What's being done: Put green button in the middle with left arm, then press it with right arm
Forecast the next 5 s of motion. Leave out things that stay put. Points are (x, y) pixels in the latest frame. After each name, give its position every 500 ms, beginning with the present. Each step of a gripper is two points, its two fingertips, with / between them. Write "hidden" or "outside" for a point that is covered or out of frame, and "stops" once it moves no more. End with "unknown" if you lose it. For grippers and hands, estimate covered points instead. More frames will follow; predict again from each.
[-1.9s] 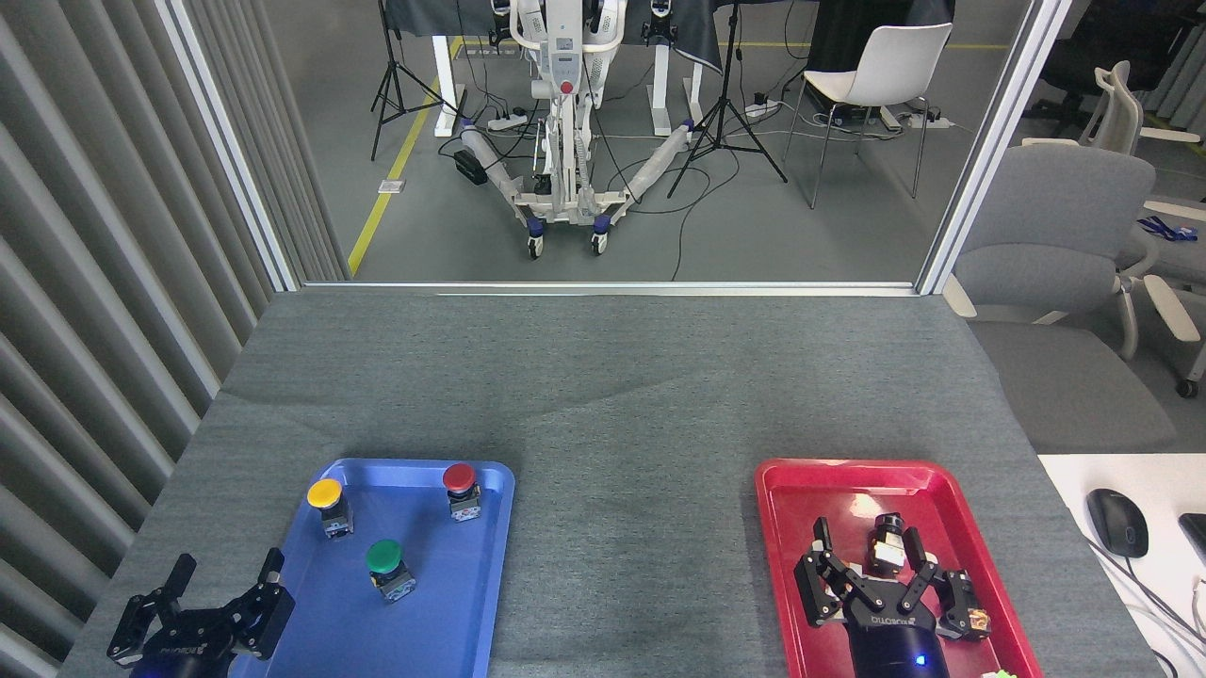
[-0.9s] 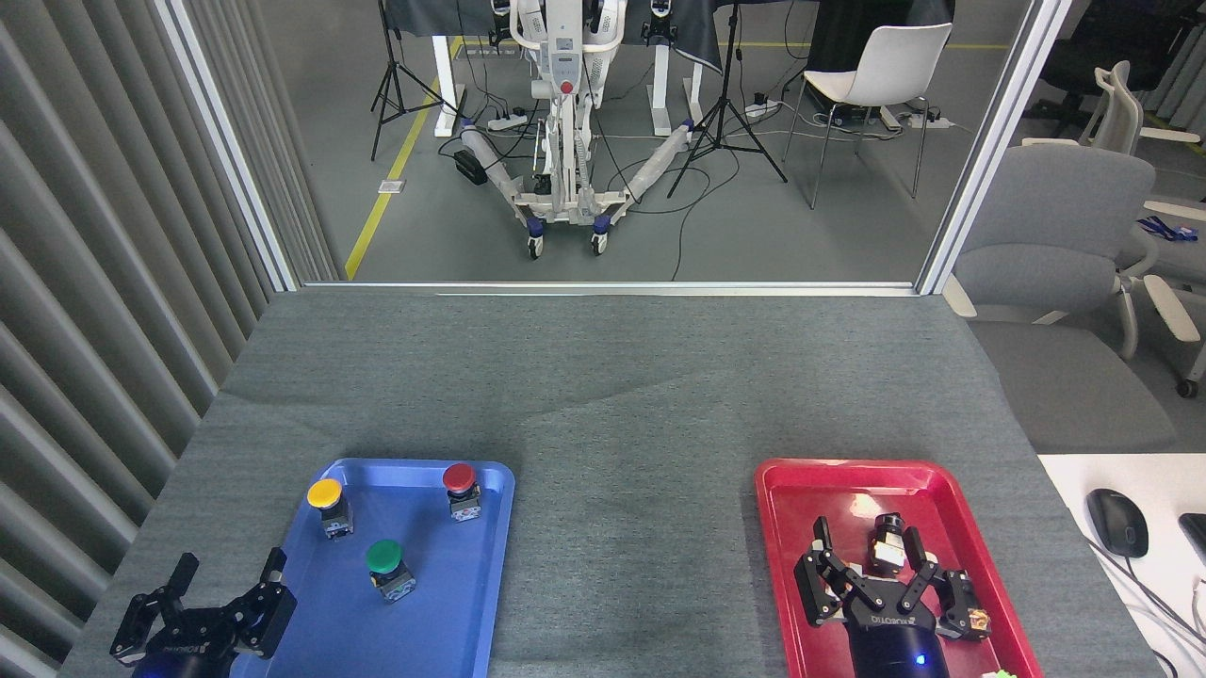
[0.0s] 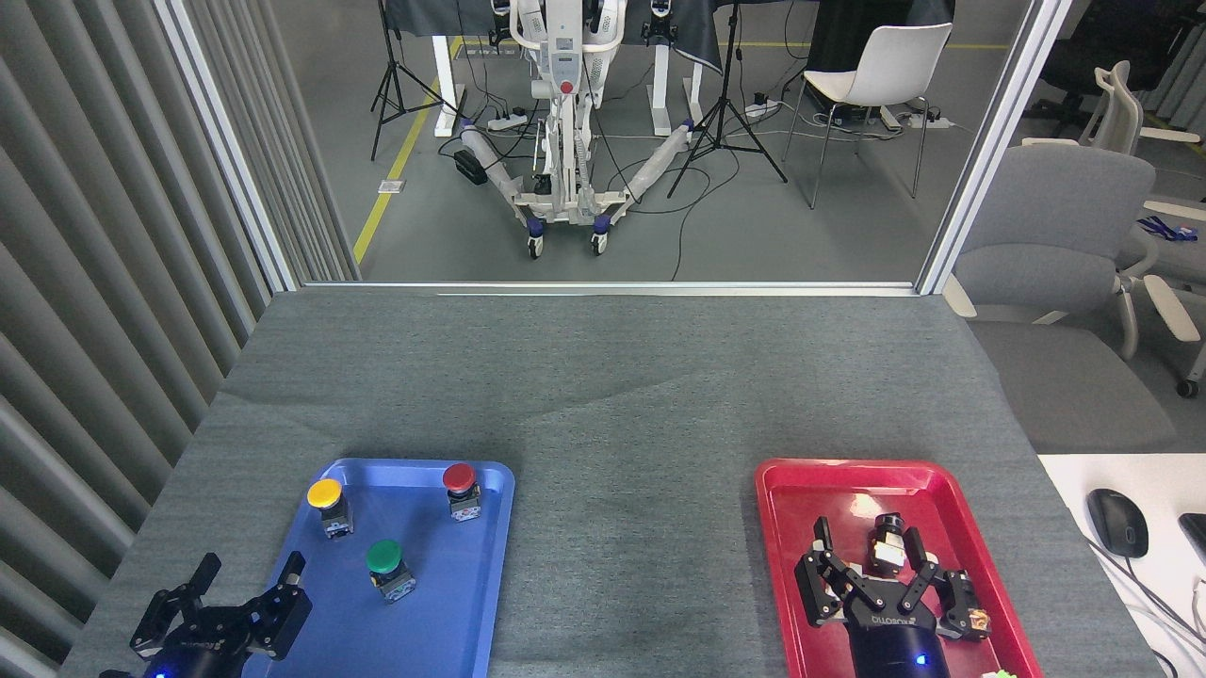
green push button: (390, 571) (390, 571) (390, 571) (390, 571) (390, 571) (390, 571) (385, 569) (453, 553) (601, 536) (645, 567) (650, 586)
robot's left gripper: (216, 550)/(293, 547) (213, 541)/(291, 538) (210, 538)/(288, 535) (216, 536)/(294, 536) (312, 552)/(374, 576) (366, 553)/(422, 579) (396, 555)/(396, 555) (458, 509)/(458, 509) (627, 524)/(627, 524) (664, 553)/(670, 559) (647, 531)/(697, 580)

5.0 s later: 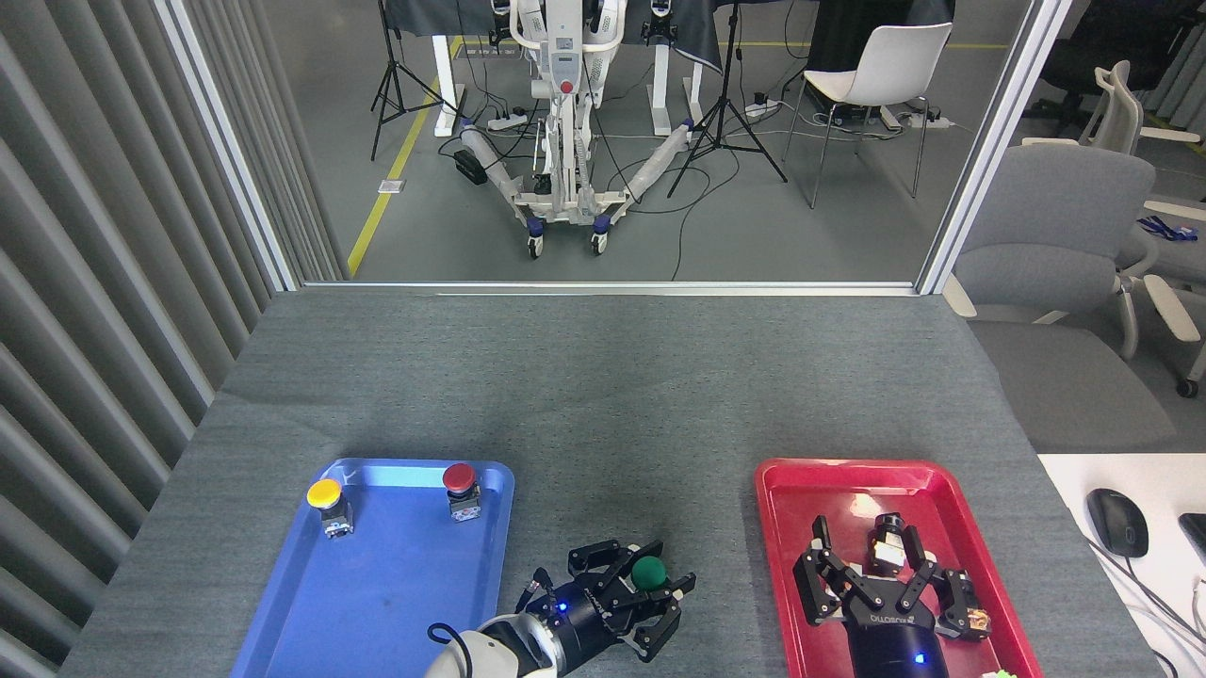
robot's left gripper: (647, 532)/(697, 581) (650, 521)/(701, 571) (528, 512)/(594, 555) (236, 550)/(319, 551) (229, 557)/(312, 556) (231, 557)/(314, 555) (232, 561)/(315, 558) stops
robot's right gripper: (904, 530)/(822, 522) (904, 530)/(822, 522) (904, 530)/(822, 522) (904, 526)/(822, 518) (905, 523)/(823, 515) (861, 505)/(829, 502) (722, 531)/(722, 531) (669, 550)/(669, 550) (667, 567)/(661, 570) (761, 507)/(692, 524) (860, 515)/(785, 516)

